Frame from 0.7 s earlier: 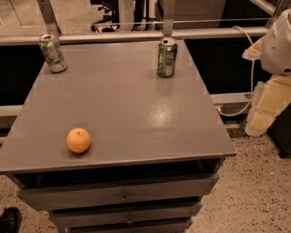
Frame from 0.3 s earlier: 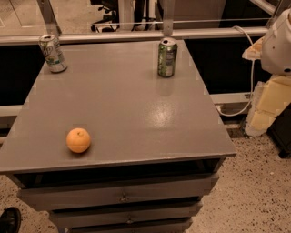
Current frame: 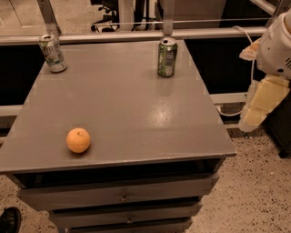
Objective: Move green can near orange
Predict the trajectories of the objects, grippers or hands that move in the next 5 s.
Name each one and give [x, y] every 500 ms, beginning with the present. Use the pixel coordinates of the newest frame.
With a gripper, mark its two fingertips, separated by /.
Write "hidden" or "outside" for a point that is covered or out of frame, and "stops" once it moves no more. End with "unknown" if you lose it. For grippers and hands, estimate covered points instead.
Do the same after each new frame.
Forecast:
robot gripper: [244, 128]/[241, 56] [219, 109]/[231, 49] [204, 97]/[223, 46] [193, 91]/[215, 43] [182, 84]/[207, 41] [170, 79]/[194, 42] [159, 74]/[181, 43] [152, 69]/[170, 44] [152, 64]/[165, 46] [154, 60]/[162, 46] [152, 61]/[159, 48]

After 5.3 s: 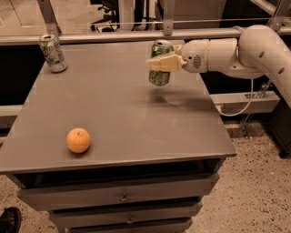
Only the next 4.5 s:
green soda can: [161, 63] [150, 70] [138, 82] [125, 96] [115, 107] [107, 114] [103, 118] [100, 121] stops
robot gripper: [149, 64]/[156, 50] [137, 72]/[145, 57] [124, 85]/[133, 68] [111, 100]/[120, 81] [100, 112]/[109, 91] [94, 121]/[103, 96] [95, 127]/[105, 94] [96, 133]/[106, 92] [98, 137]/[108, 91] [123, 119]/[130, 74]

